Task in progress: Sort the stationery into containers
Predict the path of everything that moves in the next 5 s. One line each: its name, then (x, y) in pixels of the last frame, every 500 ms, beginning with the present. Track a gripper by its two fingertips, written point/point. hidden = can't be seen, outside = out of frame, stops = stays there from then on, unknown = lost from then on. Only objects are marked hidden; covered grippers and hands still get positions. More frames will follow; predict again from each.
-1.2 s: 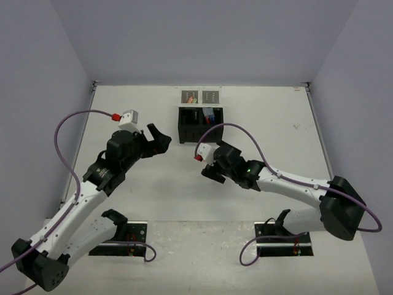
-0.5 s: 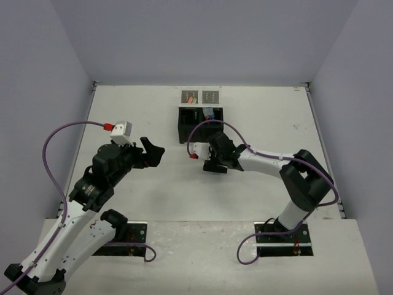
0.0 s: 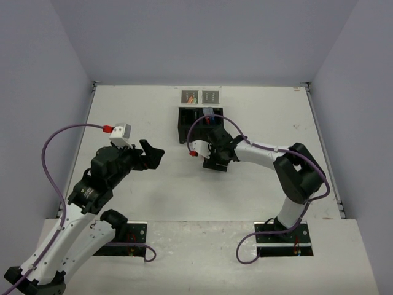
clear crayon tube with pink cap: hidden hidden (203, 170) (202, 164) (204, 161) (206, 134) (208, 97) (209, 93) (208, 97) stops
robot's left gripper: (143, 150)/(163, 151) (143, 150)/(163, 151) (174, 152)/(184, 159) (199, 151)/(203, 161) (204, 148)/(206, 154) (208, 107)/(216, 109) (205, 71)/(214, 72) (205, 86)/(213, 87) (207, 67)/(230, 71) (139, 124)/(163, 120) (107, 147)/(132, 140)
robot's right gripper: (219, 168)/(221, 153) (212, 178)/(214, 168) (200, 178)/(203, 167) (200, 177)/(202, 166) (202, 175)/(206, 160) (231, 159)/(250, 144) (235, 161)/(254, 148) (235, 162)/(254, 148) (238, 156)/(259, 146) (267, 144)/(292, 146) (271, 150)/(296, 153)

